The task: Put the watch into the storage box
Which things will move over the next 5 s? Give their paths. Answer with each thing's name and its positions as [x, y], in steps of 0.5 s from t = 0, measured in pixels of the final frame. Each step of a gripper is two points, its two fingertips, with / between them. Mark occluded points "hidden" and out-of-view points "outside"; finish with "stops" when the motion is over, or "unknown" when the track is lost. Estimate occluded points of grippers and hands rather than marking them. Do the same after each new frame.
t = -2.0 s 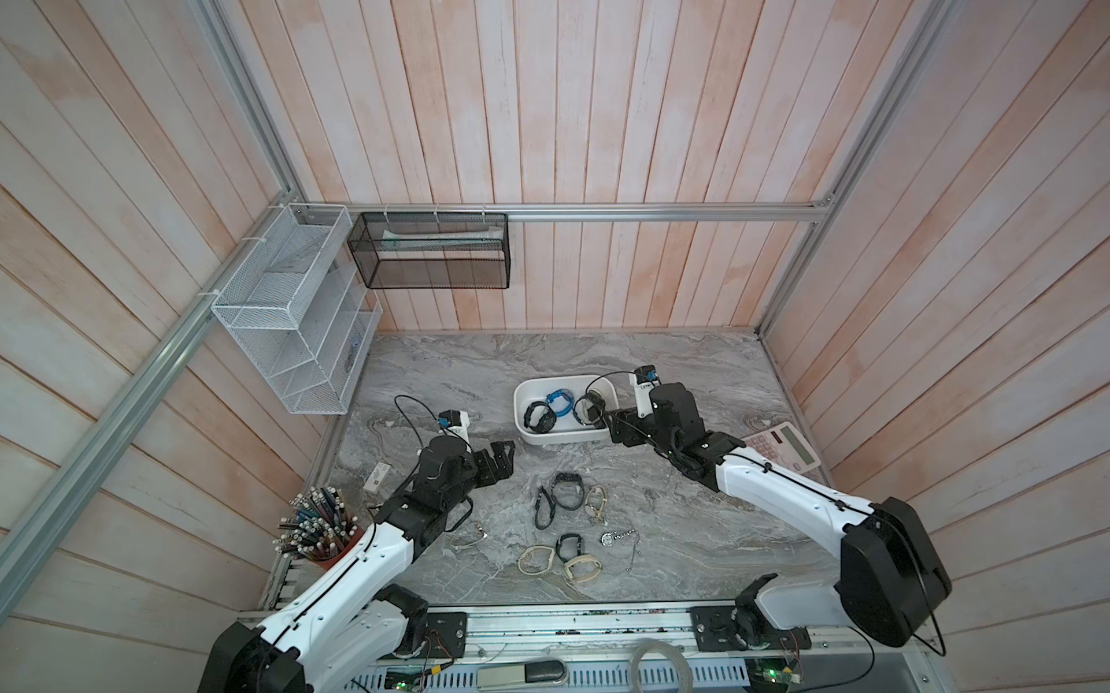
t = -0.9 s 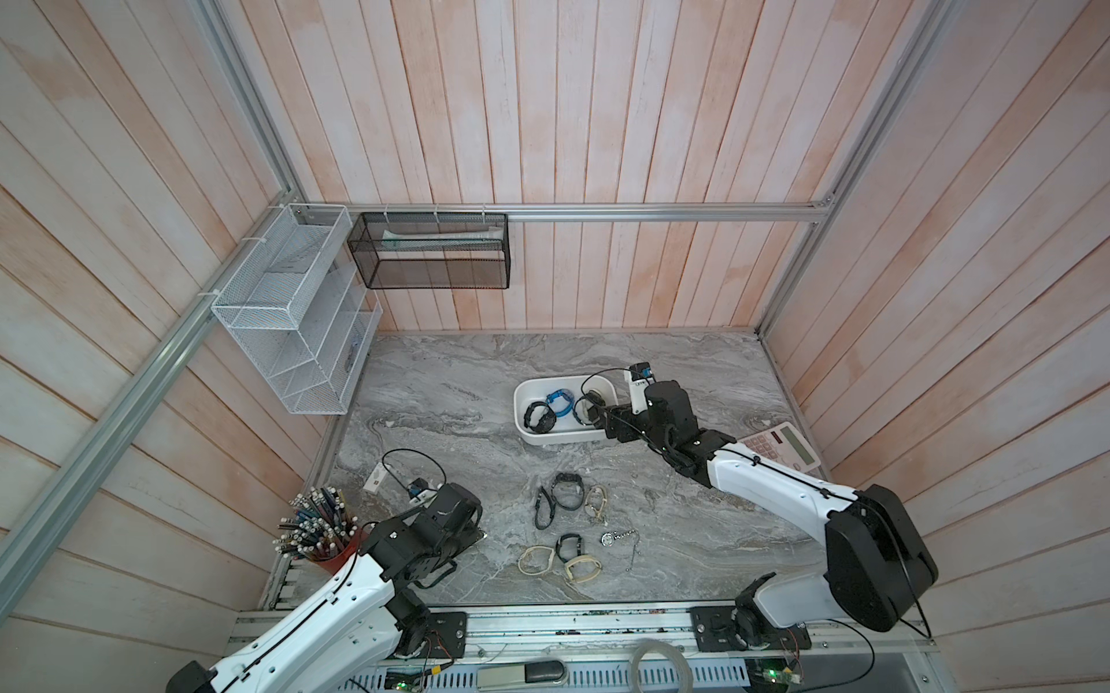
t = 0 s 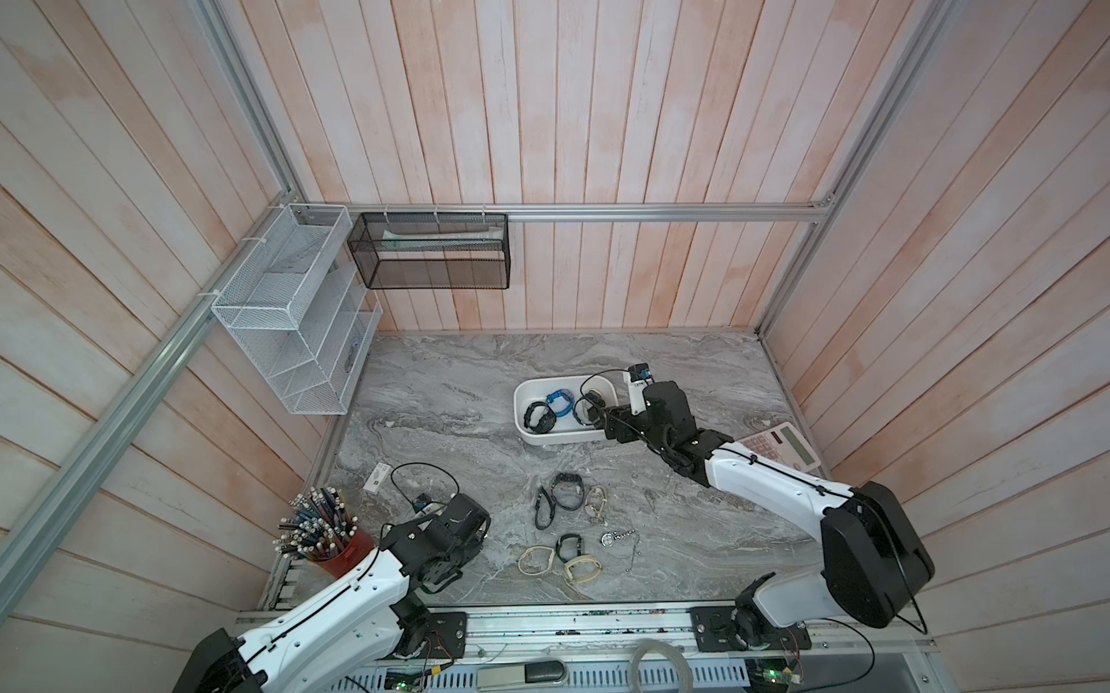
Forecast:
pale slim watch: hidden hidden [487, 547] [516, 460] hidden hidden hidden hidden [567, 419] stops
robot's left gripper: [456, 553]/[470, 542] [458, 552]/[470, 544] [474, 540]/[475, 539] [502, 455]/[503, 454] [526, 391]/[527, 390] [542, 387]/[542, 386] [538, 394]/[554, 392] [521, 375]/[558, 370] [488, 443]/[525, 438] stops
robot's right gripper: [599, 410]/[628, 403] [599, 409]/[629, 402] [602, 409]/[632, 402] [607, 409]/[638, 402] [615, 419]/[645, 413] [616, 423]/[647, 419] [617, 424]/[647, 420] [615, 430]/[645, 426] [607, 449]/[632, 446] [599, 474]/[615, 472] [595, 489]/[609, 488]

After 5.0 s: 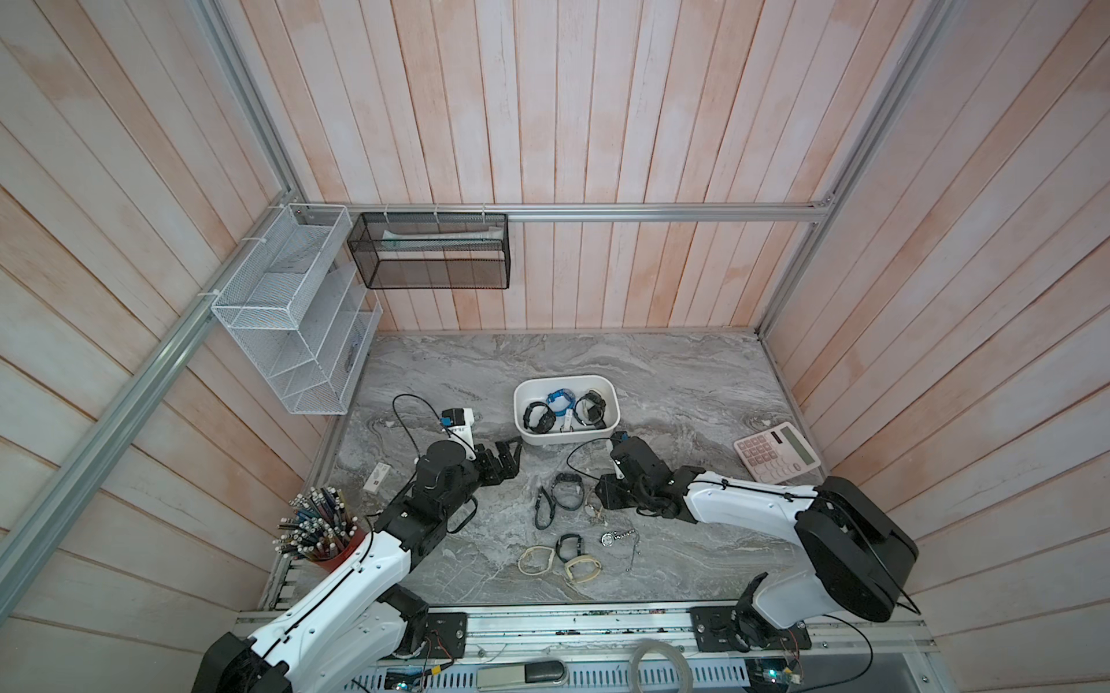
gold watch: [597, 504] [600, 502] [599, 484] [592, 443] [586, 411] stops
robot's left gripper: [485, 446]/[521, 440] [483, 447]/[520, 441] [481, 451]/[517, 445] [474, 464]/[510, 457] [474, 467]/[509, 460] [477, 468]/[511, 461] [486, 467]/[519, 461] [513, 491]/[538, 489] [525, 530]/[548, 529] [532, 527]/[549, 526] [531, 520]/[542, 518]
robot's right gripper: [595, 488]/[610, 487] [602, 492]/[603, 492] [611, 454]/[612, 454] [605, 388]/[605, 388] [594, 391]/[595, 391] [583, 389]/[596, 386] [608, 393]/[640, 387] [620, 400]/[651, 397] stops

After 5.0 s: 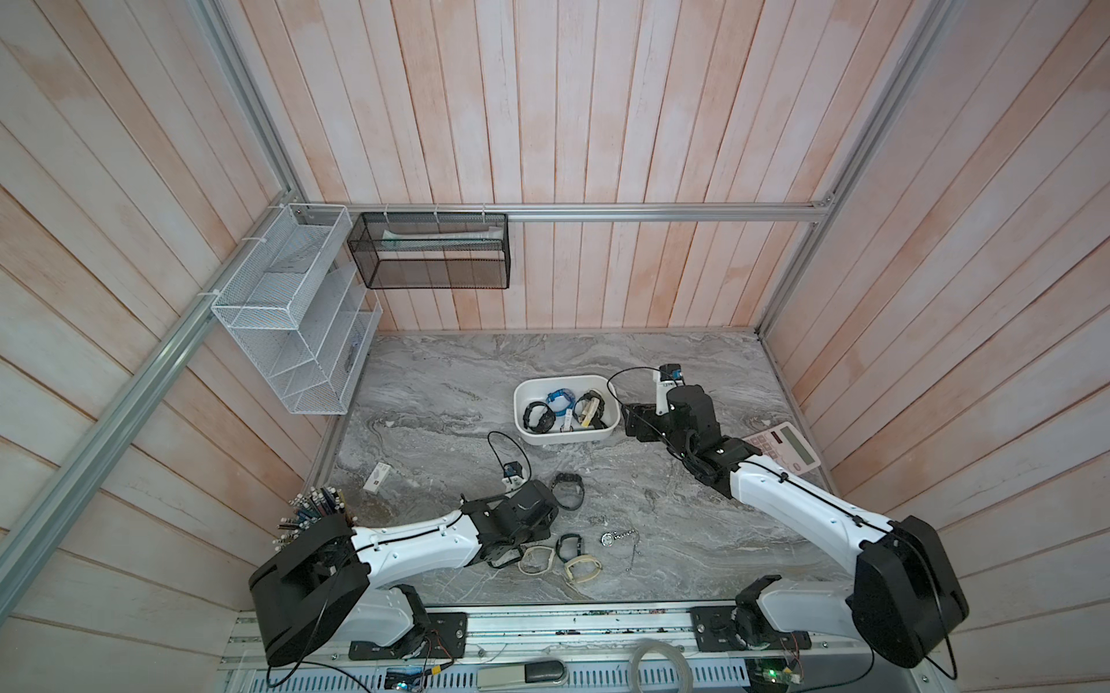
slim black watch: [550, 509] [545, 502] [545, 449] [545, 400] [552, 395] [555, 400] stops
robot's left gripper: [531, 520]/[542, 518] [531, 516]/[532, 515] [528, 458]/[529, 458] [529, 400]/[530, 400] [542, 392]/[542, 392] [543, 397]/[544, 397] [530, 388]/[558, 386] [498, 429]/[535, 426] [483, 441]/[521, 435] [481, 443]/[519, 437] [476, 448]/[514, 441]
robot's right gripper: [622, 406]/[654, 404] [623, 407]/[654, 405] [623, 407]/[654, 405] [624, 409]/[655, 407] [627, 410]/[658, 408] [627, 409]/[659, 408] [627, 409]/[659, 408] [623, 412]/[653, 411] [591, 458]/[615, 456] [583, 478]/[598, 477] [573, 481]/[585, 480]

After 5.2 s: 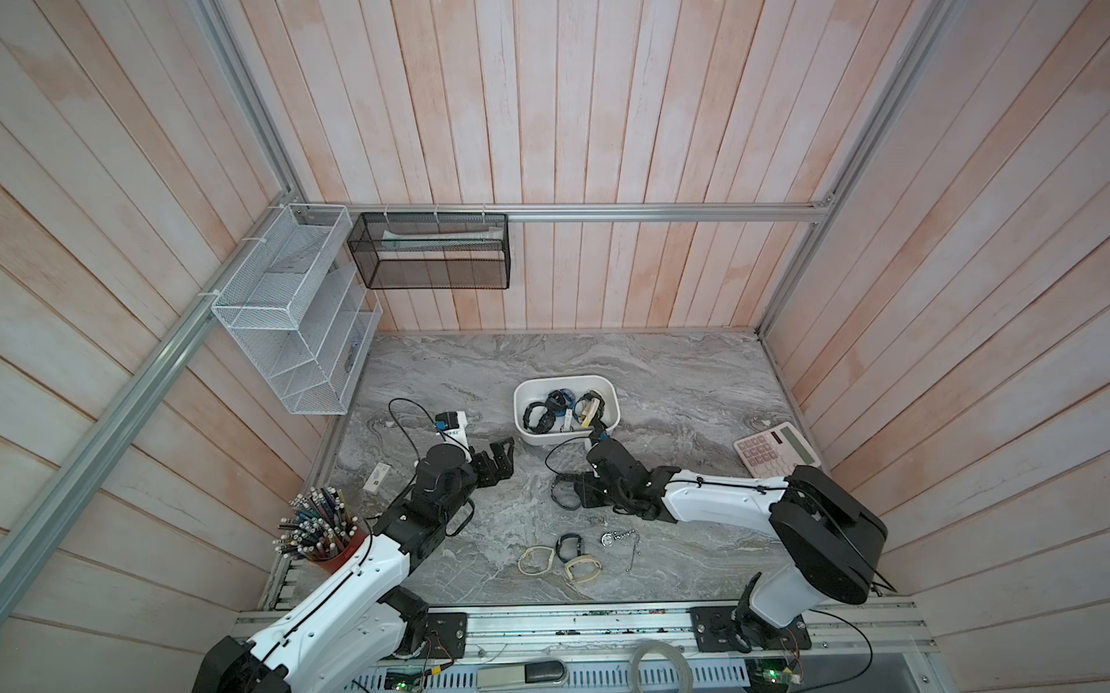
chunky black watch: [567, 490] [568, 478] [577, 430] [592, 385] [586, 391] stops
robot's left gripper: [474, 448]/[512, 440] [472, 452]/[510, 444] [468, 455]/[506, 447] [466, 459]/[504, 450] [467, 464]/[505, 455] [467, 466]/[505, 456] [469, 471]/[506, 462] [480, 489]/[507, 482] [510, 538]/[535, 541] [510, 555]/[534, 560] [516, 554]/[527, 556]
robot's right gripper: [574, 485]/[585, 484] [580, 488]/[581, 488] [592, 424]/[593, 424] [604, 380]/[605, 380] [593, 388]/[594, 388] [584, 386]/[594, 383] [595, 386]/[622, 379] [603, 414]/[630, 409] stops

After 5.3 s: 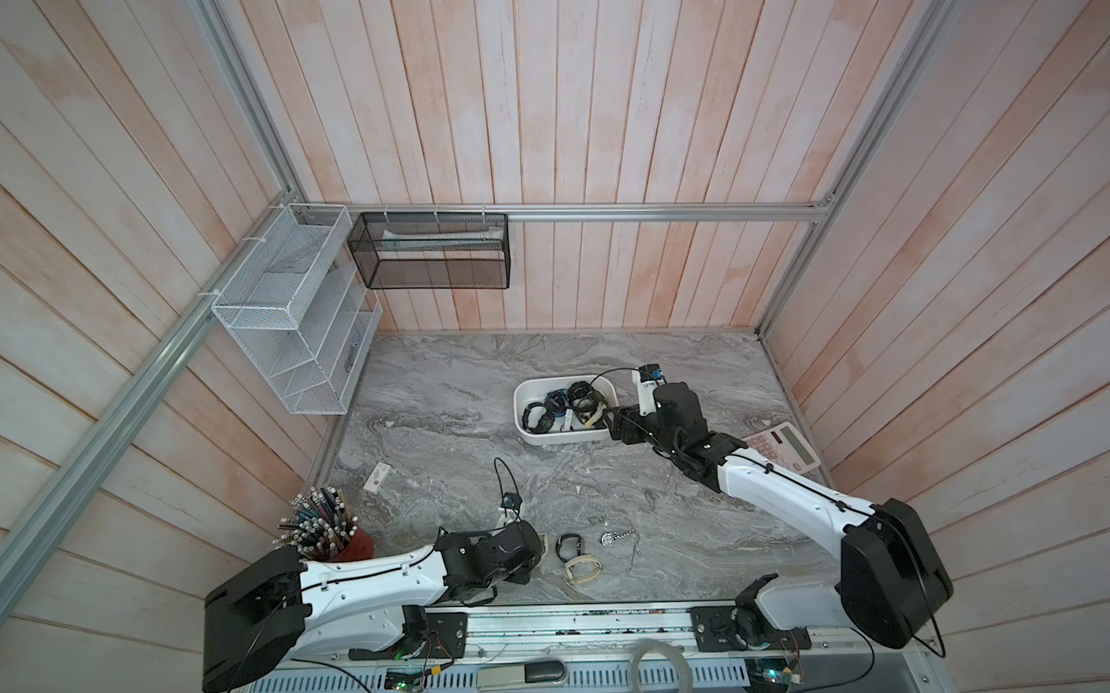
beige watch: [536, 554] [536, 508] [540, 434] hidden hidden [534, 416] stops
robot's left gripper: [521, 552]/[523, 552] [523, 514]/[524, 514] [524, 429]/[524, 429] [526, 402]/[527, 402] [522, 400]/[534, 400] [498, 418]/[536, 417] [493, 451]/[527, 448] stops
robot's right gripper: [603, 411]/[630, 407] [604, 411]/[631, 407] [606, 416]/[634, 412] [610, 420]/[638, 416] [611, 419]/[640, 416] [610, 421]/[638, 418] [611, 433]/[635, 429] [609, 498]/[632, 492] [615, 529]/[637, 523] [617, 532]/[636, 529] [621, 530]/[622, 529]

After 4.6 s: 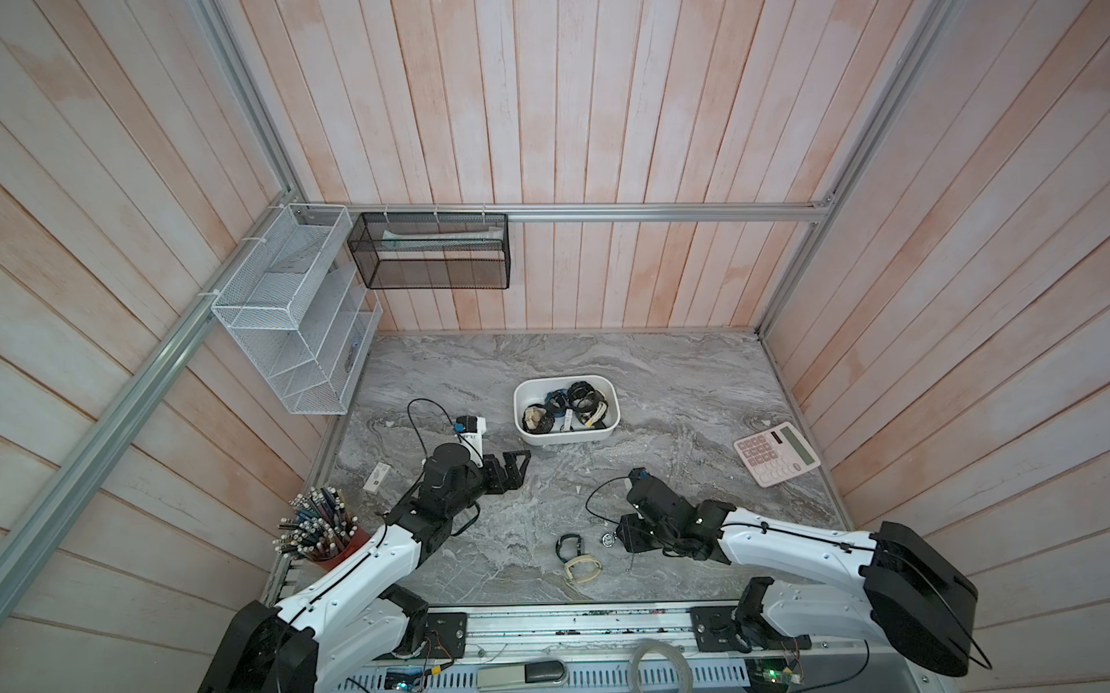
silver watch: [619, 541] [621, 561] [621, 562] [620, 563] [614, 562] [608, 529] [600, 474] [588, 418] [588, 418] hidden [585, 418]
robot's left gripper: [496, 457]/[529, 454] [495, 457]/[529, 454] [495, 459]/[529, 456] [495, 459]/[529, 456] [492, 464]/[527, 462] [491, 467]/[525, 465] [489, 470]/[521, 467] [494, 484]/[522, 480] [510, 512]/[538, 510] [518, 519]/[547, 518] [534, 525]/[558, 527]
robot's right gripper: [616, 531]/[633, 528] [621, 529]/[621, 529] [622, 533]/[636, 531] [620, 547]/[634, 546] [618, 545]/[619, 545] [608, 516]/[609, 516] [600, 435]/[601, 435] [594, 385]/[595, 385] [589, 384]/[590, 384] [579, 396]/[587, 394] [593, 389]/[620, 385]

